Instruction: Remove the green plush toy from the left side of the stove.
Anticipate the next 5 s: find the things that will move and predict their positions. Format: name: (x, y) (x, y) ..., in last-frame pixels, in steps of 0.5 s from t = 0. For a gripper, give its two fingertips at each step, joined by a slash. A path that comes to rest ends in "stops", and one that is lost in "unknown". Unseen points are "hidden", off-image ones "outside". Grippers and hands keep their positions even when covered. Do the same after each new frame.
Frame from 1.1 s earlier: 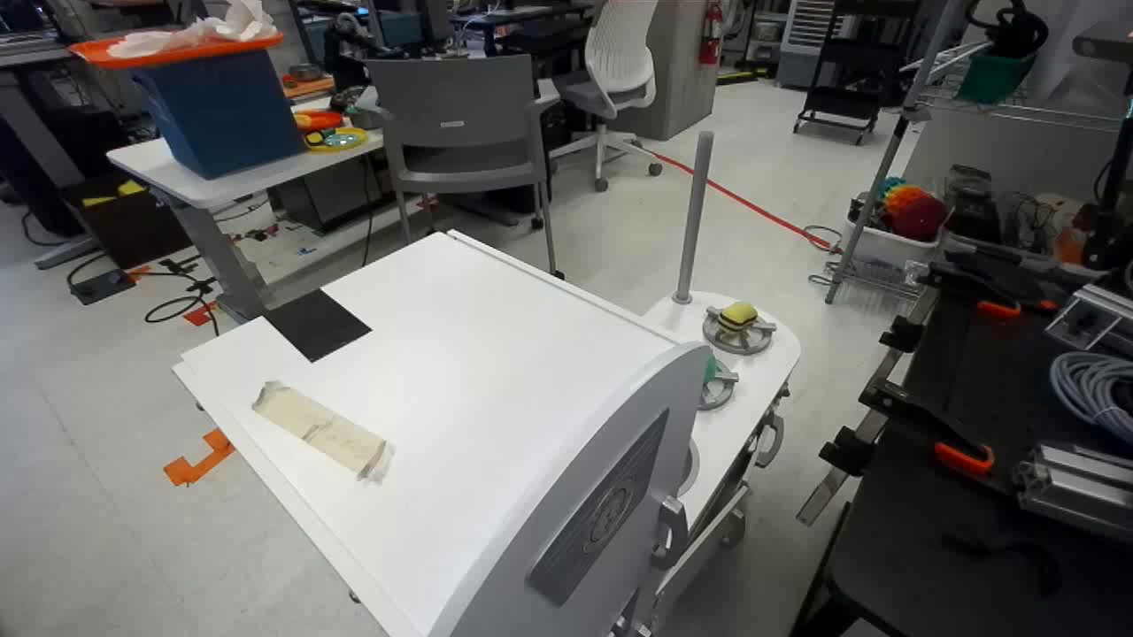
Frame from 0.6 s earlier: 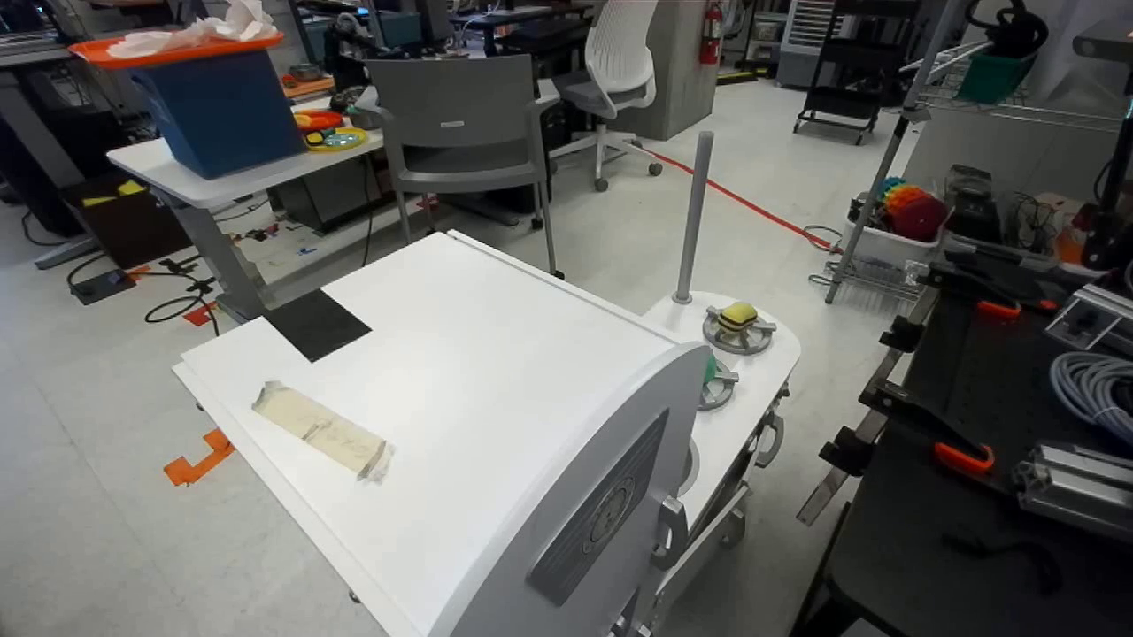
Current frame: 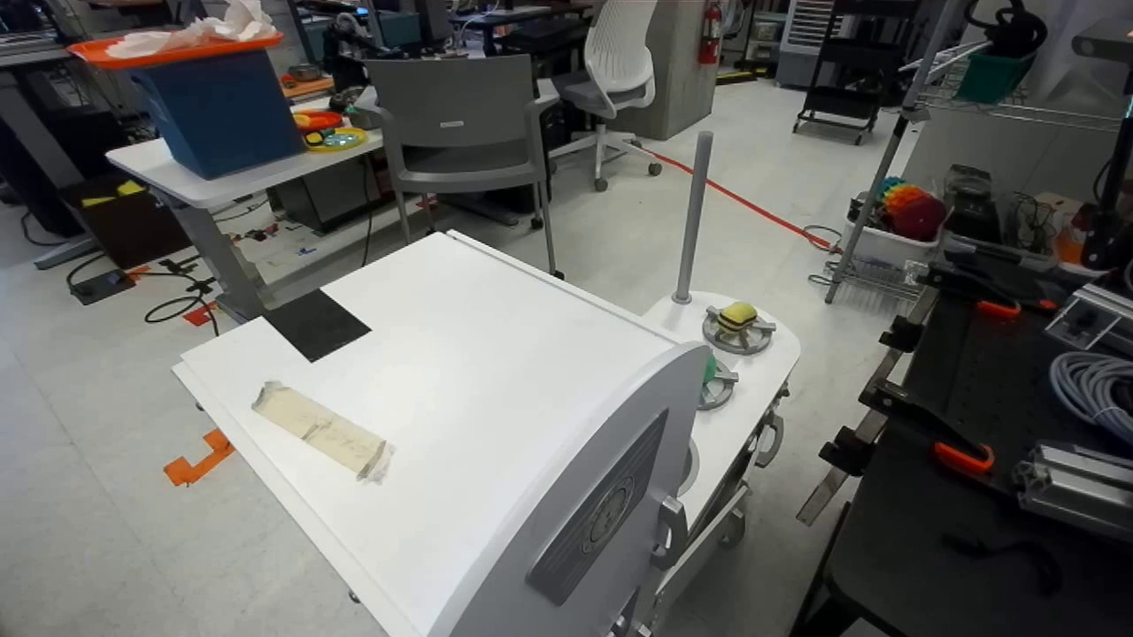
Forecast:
green plush toy: (703, 370) (703, 370) (703, 370) (703, 370) (703, 370) (702, 370) (703, 367) (726, 348) (763, 337) (765, 351) (757, 361)
gripper: outside (890, 36)/(855, 78) (807, 216)/(774, 253) (749, 302)/(720, 337) (711, 328)/(681, 361) (711, 342)/(684, 376) (703, 360)/(689, 378) (732, 344)/(725, 353) (772, 336)/(765, 344) (770, 351)/(763, 359) (762, 355)/(754, 366)

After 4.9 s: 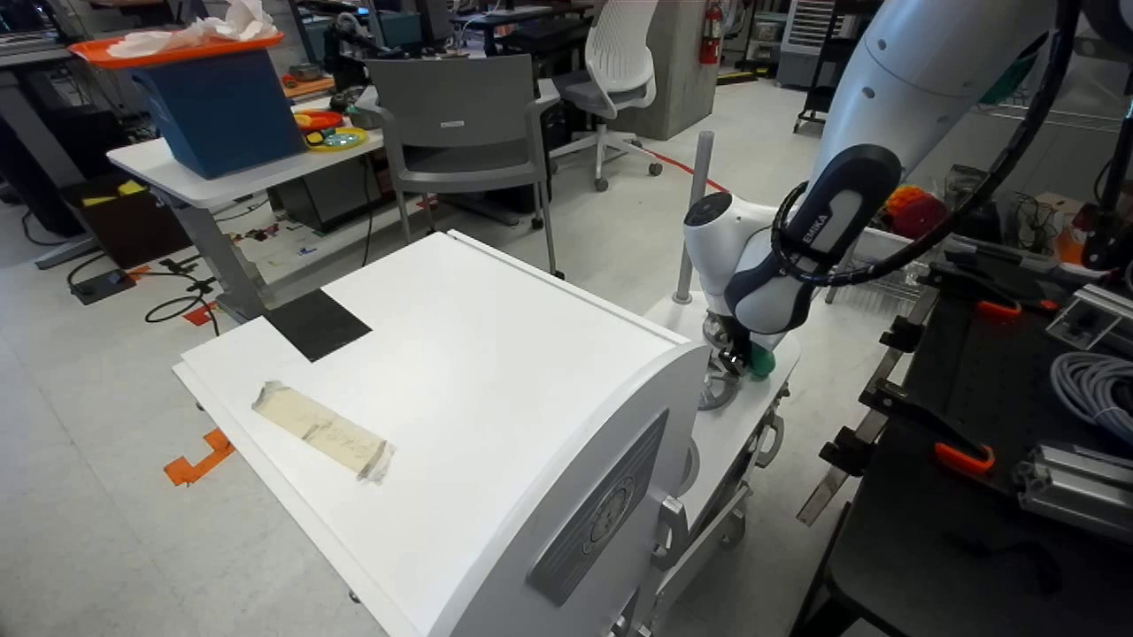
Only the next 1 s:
gripper: (762, 356)/(754, 366) (776, 345)/(757, 373) (789, 316)/(767, 353)

